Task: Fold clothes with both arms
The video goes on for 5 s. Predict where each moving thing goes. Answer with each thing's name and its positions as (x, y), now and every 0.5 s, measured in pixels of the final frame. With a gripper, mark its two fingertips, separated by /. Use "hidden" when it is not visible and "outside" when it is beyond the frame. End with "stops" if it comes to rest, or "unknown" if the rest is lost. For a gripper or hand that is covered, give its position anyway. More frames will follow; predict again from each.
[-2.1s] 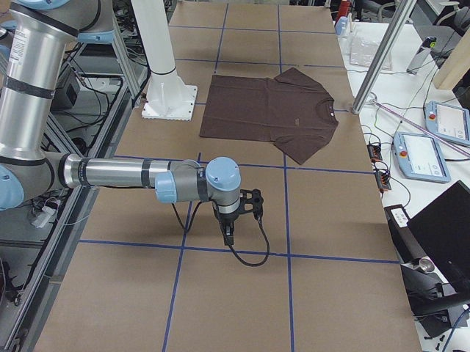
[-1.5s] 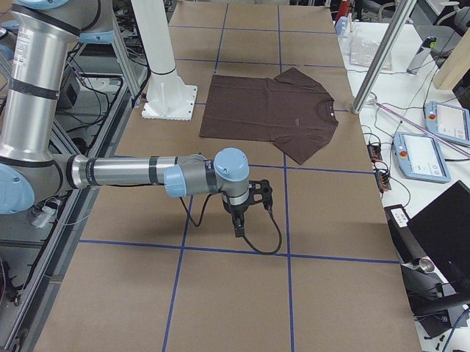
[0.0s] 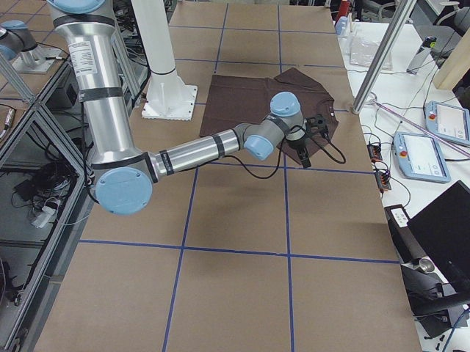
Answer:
robot's right gripper: (301, 147)/(307, 166) (306, 139)/(308, 154) (302, 149)/(304, 161) (300, 152)/(301, 164) (300, 155)/(301, 166) (299, 156)/(301, 166) (301, 159)/(301, 162) (305, 146)/(305, 147) (306, 127)/(306, 128) (303, 123)/(303, 124) (305, 109)/(304, 120)

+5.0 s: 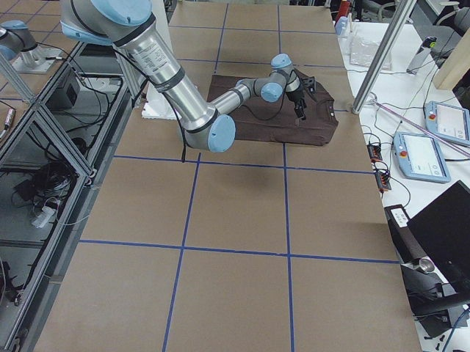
robot's left gripper: outside (292, 1)/(285, 7) (294, 34)/(292, 38) (296, 55)/(296, 58) (296, 64)/(296, 67) (294, 66)/(294, 70) (293, 67)/(294, 71) (293, 68)/(293, 72) stops
robot's right gripper: (305, 109)/(304, 120) (310, 110)/(312, 124) (314, 128)/(320, 144) (313, 138)/(321, 155) (313, 139)/(321, 157) stops

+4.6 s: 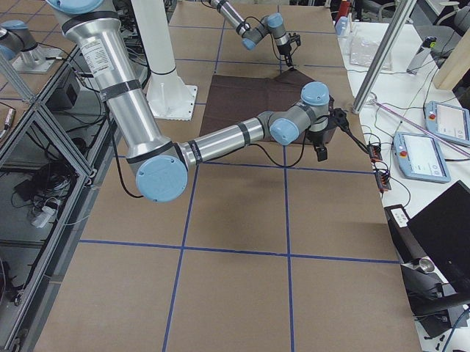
robot's left gripper: (292, 72)/(292, 72) (294, 72)/(294, 72) (292, 81)/(292, 82) (293, 86)/(293, 86) (293, 86)/(294, 87) (291, 78)/(291, 85) (271, 72)/(269, 77) (245, 71)/(243, 76) (226, 69)/(225, 74) (217, 75)/(217, 78) (216, 76)/(216, 79)
robot's right gripper: (312, 142)/(320, 160) (312, 142)/(320, 160) (312, 143)/(320, 160) (312, 143)/(320, 160) (312, 142)/(320, 160) (302, 130)/(306, 147) (261, 119)/(259, 135) (224, 118)/(219, 133) (213, 115)/(208, 130) stops

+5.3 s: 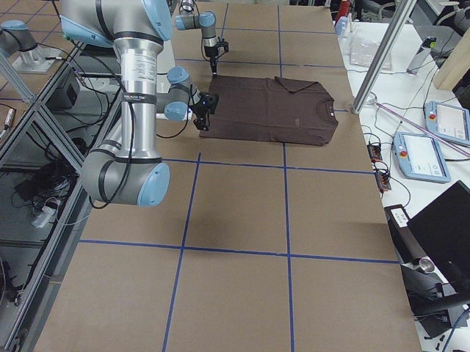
dark brown T-shirt: (267, 111) (267, 110) (267, 110) (267, 110) (267, 110) (267, 110) (267, 110) (267, 110) (265, 108) (261, 105) (256, 102)
robot's left gripper: (215, 76)/(215, 79) (214, 78)/(214, 78) (214, 76)/(214, 76) (213, 76)/(213, 76) (213, 76)/(213, 76) (213, 76)/(213, 76) (213, 76)/(213, 76) (213, 76)/(213, 76) (213, 76)/(213, 76) (213, 76)/(213, 76) (209, 63)/(209, 63)
robot's right gripper: (213, 115)/(207, 130) (213, 115)/(207, 130) (208, 123)/(203, 133) (206, 130)/(200, 139) (205, 130)/(201, 138) (205, 131)/(202, 136) (205, 132)/(201, 138) (204, 133)/(201, 138) (204, 133)/(202, 137) (203, 134)/(203, 135) (201, 119)/(201, 119)

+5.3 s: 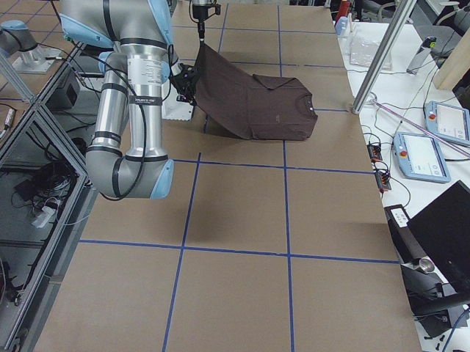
dark brown T-shirt: (253, 100) (256, 101) (263, 102) (270, 103) (271, 105) stops
robot's left gripper: (202, 47)/(202, 47) (214, 43)/(214, 43) (248, 40)/(248, 40) (267, 48)/(267, 48) (277, 61)/(277, 61) (282, 71)/(282, 71) (283, 75)/(283, 75) (280, 67)/(280, 73) (257, 64)/(256, 71) (243, 73)/(243, 78) (242, 77)/(243, 78)
robot's right gripper: (195, 105)/(195, 105) (206, 98)/(206, 98) (242, 97)/(242, 98) (271, 107)/(271, 107) (290, 118)/(290, 119) (296, 127)/(296, 127) (295, 129)/(295, 130) (295, 122)/(292, 131) (293, 116)/(290, 129) stops

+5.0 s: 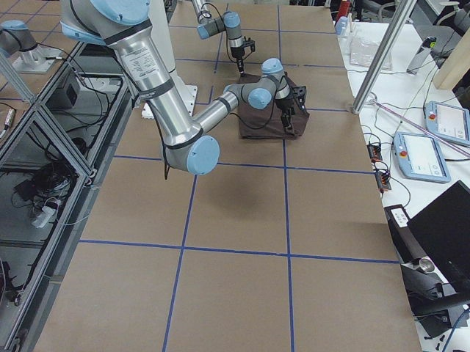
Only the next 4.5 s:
dark brown T-shirt: (272, 107) (274, 102) (276, 97) (293, 87) (301, 87) stops
robot's left gripper: (242, 77)/(243, 78) (245, 75)/(245, 76) (278, 63)/(278, 63) (316, 62)/(316, 62) (322, 55)/(322, 58) (316, 47)/(314, 55) stops
robot's right gripper: (293, 116)/(290, 129) (293, 116)/(290, 129) (293, 116)/(290, 129) (293, 113)/(290, 127) (292, 108)/(289, 122) (293, 100)/(288, 110) (285, 103)/(282, 110) (281, 104)/(279, 110) stops

